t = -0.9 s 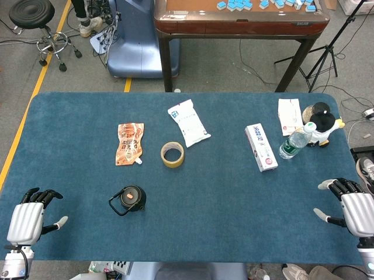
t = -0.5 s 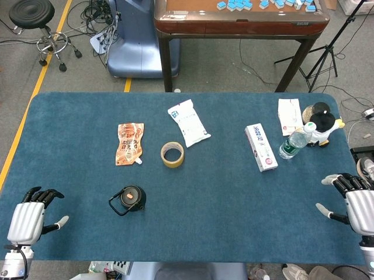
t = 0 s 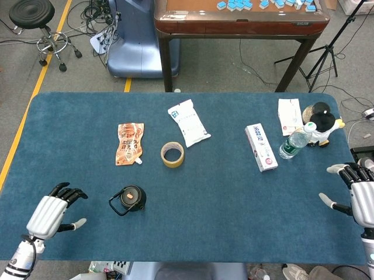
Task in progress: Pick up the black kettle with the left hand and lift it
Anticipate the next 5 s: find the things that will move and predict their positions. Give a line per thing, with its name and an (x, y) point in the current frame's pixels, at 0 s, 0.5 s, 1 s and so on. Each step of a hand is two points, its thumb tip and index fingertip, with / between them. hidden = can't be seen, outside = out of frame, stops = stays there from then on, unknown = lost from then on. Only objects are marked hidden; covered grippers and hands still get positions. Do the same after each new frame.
left robot hand: (86, 219)/(88, 198) (111, 228)/(114, 202) (124, 233)/(128, 207) (124, 232)/(128, 206) (123, 231)/(127, 206) (122, 231)/(127, 207) (122, 232)/(126, 211) (123, 234)/(126, 214) (126, 235)/(127, 215) (134, 232)/(128, 214) (140, 218)/(126, 206)
right robot hand: (320, 194)/(327, 170) (321, 194)/(329, 169) (323, 195)/(331, 170) (323, 196)/(331, 171) (324, 197)/(332, 172) (325, 197)/(334, 173) (325, 197)/(333, 173) (326, 198)/(335, 174) (327, 199)/(336, 174) (329, 199)/(339, 174) (330, 198)/(340, 174)

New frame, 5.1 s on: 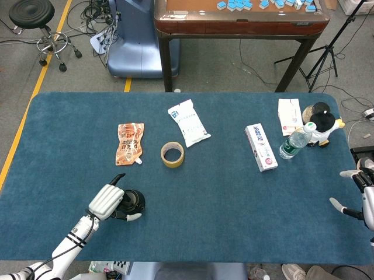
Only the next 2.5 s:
black kettle: (131, 203) (124, 198) (114, 192) (110, 190) (107, 188) (105, 188)
left robot hand: (141, 215)/(126, 204) (133, 198)/(117, 195) (119, 183)/(108, 190) (117, 182)/(104, 190) stops

